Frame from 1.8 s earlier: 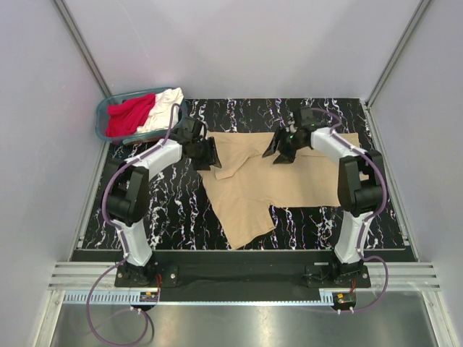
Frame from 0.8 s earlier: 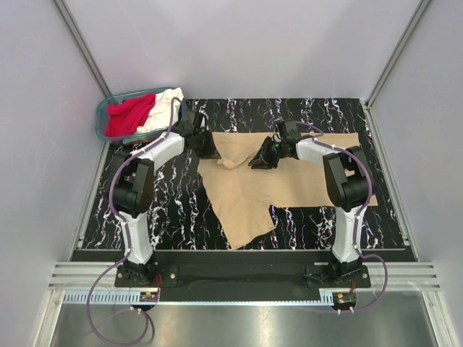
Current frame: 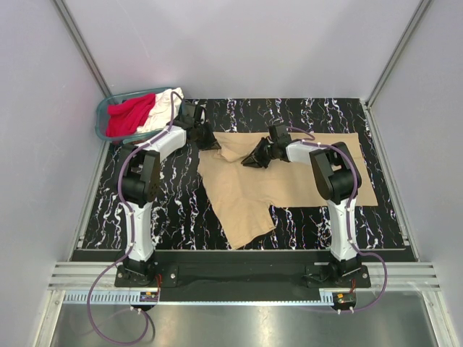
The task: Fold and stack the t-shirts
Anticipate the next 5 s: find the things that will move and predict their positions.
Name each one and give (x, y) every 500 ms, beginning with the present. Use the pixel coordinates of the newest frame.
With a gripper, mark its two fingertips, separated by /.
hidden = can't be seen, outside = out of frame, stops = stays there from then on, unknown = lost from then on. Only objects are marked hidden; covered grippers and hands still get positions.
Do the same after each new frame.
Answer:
robot's left gripper: (219, 147)/(219, 147) (219, 147)/(219, 147) (218, 147)/(218, 147) (216, 153)/(216, 153) (216, 164)/(216, 164) (219, 170)/(219, 170) (217, 172)/(217, 172) (205, 177)/(210, 173) (199, 136)/(209, 132) (196, 142)/(208, 138) (200, 139)/(212, 133)
robot's right gripper: (243, 163)/(244, 165) (240, 160)/(241, 162) (241, 161)/(241, 161) (242, 163)/(242, 163) (252, 173)/(252, 173) (257, 171)/(257, 171) (258, 172)/(258, 172) (259, 173)/(260, 174) (273, 161)/(281, 166) (308, 133)/(314, 138) (321, 134)/(327, 139)

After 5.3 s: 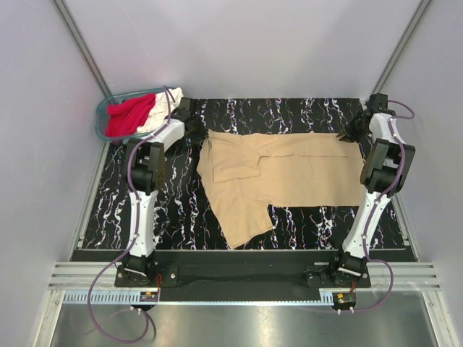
robot's left gripper: (204, 138)/(207, 136) (202, 134)/(202, 134) (202, 131)/(202, 131) (195, 132)/(203, 128) (193, 167)/(202, 164) (208, 226)/(217, 220) (212, 223)/(218, 217) (214, 221)/(214, 221) stops
robot's right gripper: (337, 137)/(339, 140) (340, 137)/(340, 137) (342, 135)/(342, 135) (345, 129)/(348, 131) (329, 129)/(338, 138) (301, 178)/(314, 189) (303, 179)/(316, 191) (338, 188)/(347, 200) (356, 197)/(360, 203) (364, 202)/(368, 209) (365, 202)/(368, 208)

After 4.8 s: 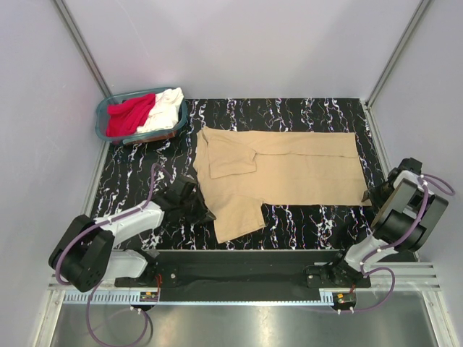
tan t-shirt: (273, 175) (273, 175) (272, 175) (274, 173) (278, 162) (279, 157) stops
robot's left gripper: (215, 217)/(215, 217) (214, 218)/(214, 218) (213, 217)/(213, 217) (213, 211)/(213, 211) (218, 165)/(218, 165) (211, 146)/(211, 146) (211, 145)/(211, 145) (212, 146)/(212, 146) (196, 144)/(207, 141) (198, 177)/(209, 174) (196, 179)/(205, 177)
robot's right gripper: (364, 202)/(368, 209) (365, 203)/(368, 207) (367, 204)/(367, 204) (366, 208)/(366, 208) (370, 178)/(370, 178) (366, 161)/(366, 161) (363, 157)/(363, 157) (361, 157)/(362, 158) (357, 149)/(368, 159) (337, 158)/(350, 172) (341, 170)/(351, 182)

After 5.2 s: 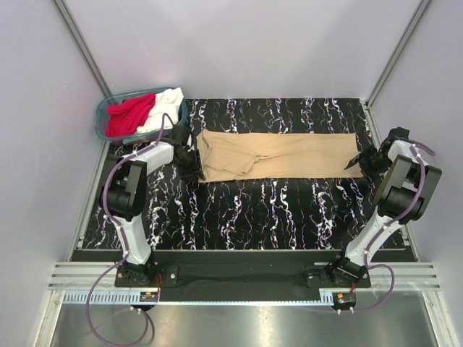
tan t-shirt: (278, 156) (276, 160) (275, 164) stops
robot's left gripper: (196, 181)/(204, 178) (197, 177)/(197, 177) (195, 185)/(195, 185) (186, 180)/(197, 176) (198, 173)/(207, 170) (203, 181)/(209, 177) (202, 184)/(207, 181) (199, 185)/(205, 183) (193, 187)/(200, 183) (188, 188)/(197, 184) (187, 192)/(194, 189)
robot's right gripper: (345, 169)/(354, 181) (350, 172)/(355, 179) (355, 183)/(355, 183) (326, 154)/(338, 166) (260, 165)/(267, 171) (249, 167)/(254, 173) (249, 169)/(251, 172) (250, 168)/(250, 169) (252, 167)/(253, 168) (260, 168)/(268, 175) (293, 183)/(298, 190)

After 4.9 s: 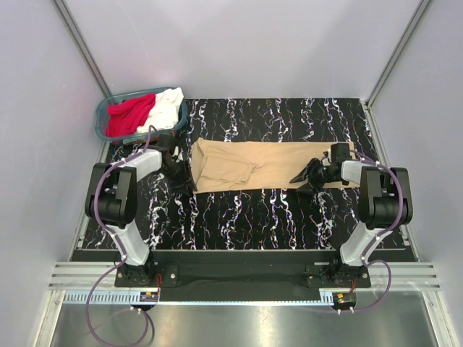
tan t-shirt: (274, 166) (273, 166) (273, 166) (273, 168) (273, 168) (273, 167) (277, 164) (271, 175) (263, 176) stops
robot's left gripper: (188, 193)/(196, 189) (189, 190)/(191, 190) (190, 190)/(190, 190) (184, 194)/(189, 191) (199, 176)/(207, 173) (211, 169)/(217, 165) (217, 153)/(224, 149) (223, 130)/(228, 126) (228, 120)/(232, 116) (227, 120)/(232, 115) (240, 131)/(244, 127)
robot's right gripper: (291, 182)/(296, 189) (300, 184)/(303, 189) (308, 187)/(308, 187) (306, 190)/(310, 194) (312, 166)/(326, 178) (316, 171)/(319, 173) (309, 184)/(312, 186) (274, 206)/(277, 209) (228, 204)/(232, 207) (256, 189)/(259, 190) (266, 197)/(266, 197)

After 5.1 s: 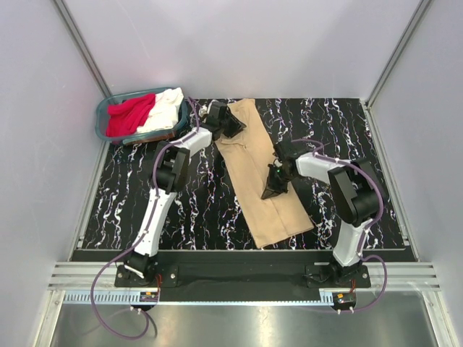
tan t-shirt: (261, 176) (245, 177) (242, 177) (242, 177) (242, 177) (242, 177) (242, 177) (242, 177) (242, 177) (241, 169) (240, 160)
robot's left gripper: (241, 130)/(244, 126) (246, 129)/(249, 125) (231, 122)/(239, 116) (204, 217)/(213, 214) (208, 240)/(216, 236) (210, 245)/(217, 241) (211, 246)/(218, 243) (213, 246)/(219, 242) (214, 245)/(214, 245) (213, 250)/(213, 250) (213, 191)/(213, 191)
robot's right gripper: (263, 198)/(263, 198) (238, 204)/(238, 204) (239, 202)/(245, 205) (265, 219)/(274, 224) (272, 232)/(282, 238) (272, 240)/(282, 246) (270, 241)/(278, 247) (269, 240)/(276, 246) (271, 241)/(273, 243) (275, 246)/(275, 246) (266, 190)/(266, 190)

